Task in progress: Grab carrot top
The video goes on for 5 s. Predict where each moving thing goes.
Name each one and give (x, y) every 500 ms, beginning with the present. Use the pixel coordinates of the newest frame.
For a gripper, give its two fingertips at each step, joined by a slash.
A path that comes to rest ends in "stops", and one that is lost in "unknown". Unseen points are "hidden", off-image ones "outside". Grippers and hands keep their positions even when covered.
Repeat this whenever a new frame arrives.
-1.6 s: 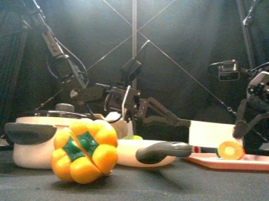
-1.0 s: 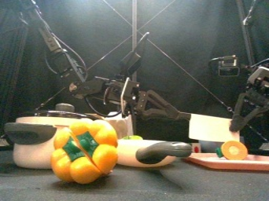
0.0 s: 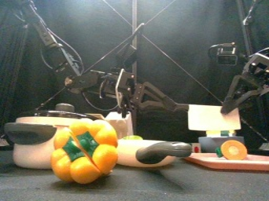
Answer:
white toy cleaver with black handle: (210, 117) (206, 120) (203, 123) (190, 113) (168, 90) (146, 69) (122, 63) (115, 72) (106, 82) (95, 87) (95, 93)
robot's left gripper: (162, 99)/(163, 95) (162, 99)/(163, 95) (161, 101)/(163, 96) (150, 94)/(153, 87) (134, 78)/(136, 68) (110, 51)/(111, 39) (97, 50)/(98, 40) (95, 56)/(98, 48) (88, 67)/(92, 61) (79, 65)/(85, 60) (79, 68)/(87, 64)
robot's right gripper: (224, 106)/(223, 115) (225, 107)/(223, 115) (224, 107)/(223, 115) (223, 108)/(223, 116) (223, 110)/(224, 117) (224, 111)/(225, 118) (225, 113)/(226, 120) (226, 117)/(227, 123) stops

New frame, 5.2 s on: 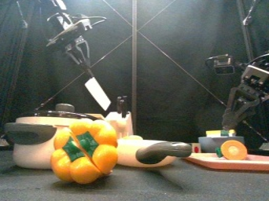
white toy cleaver with black handle: (97, 92) (100, 92) (100, 94) (98, 98) (100, 99) (101, 101) (103, 104) (107, 108) (111, 107) (113, 107) (115, 111)
white knife block: (119, 130) (119, 130) (119, 130) (119, 130) (119, 130) (119, 130) (120, 130) (123, 131) (126, 131) (127, 132) (128, 132)
robot's left gripper: (83, 65)/(91, 60) (87, 64)/(96, 60) (87, 66)/(96, 62) (85, 69)/(95, 65) (86, 70)/(95, 66) (86, 73)/(96, 70) (88, 76)/(98, 72) (90, 84)/(100, 81) (98, 77)/(108, 74) (99, 82)/(109, 80) (104, 80)/(114, 78)
robot's right gripper: (225, 119)/(227, 125) (225, 120)/(227, 126) (226, 120)/(228, 126) (226, 120)/(228, 126) (226, 120)/(228, 126) (226, 120)/(228, 126) (226, 120)/(228, 126) (227, 121)/(229, 127) (229, 124)/(230, 129) stops

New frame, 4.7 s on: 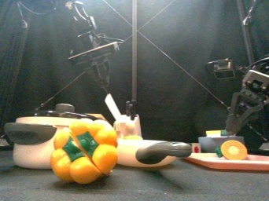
white toy cleaver with black handle: (113, 108) (116, 113) (119, 117) (121, 120) stops
robot's left gripper: (99, 81)/(109, 78) (105, 81)/(115, 80) (108, 88)/(118, 87) (110, 95)/(123, 95) (110, 94)/(126, 94) (110, 92)/(126, 93) (115, 72)/(129, 67) (119, 62)/(121, 48) (115, 62)/(109, 48) (109, 63)/(101, 49) (100, 65)/(93, 54)
robot's right gripper: (229, 124)/(230, 129) (229, 124)/(231, 130) (230, 126)/(231, 131) (231, 128)/(232, 133) (231, 128)/(232, 133) (229, 126)/(231, 131) (211, 103)/(218, 113) (213, 104)/(221, 113) (215, 108)/(224, 116) (225, 116)/(231, 121) (225, 116)/(238, 124)

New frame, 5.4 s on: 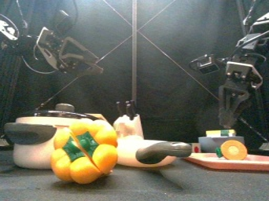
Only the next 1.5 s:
robot's left gripper: (98, 65)/(91, 54) (92, 62)/(84, 50) (91, 63)/(83, 51) (90, 64)/(83, 52)
robot's right gripper: (221, 118)/(227, 122) (229, 140)/(231, 139) (227, 148)/(230, 147) (218, 139)/(221, 139)

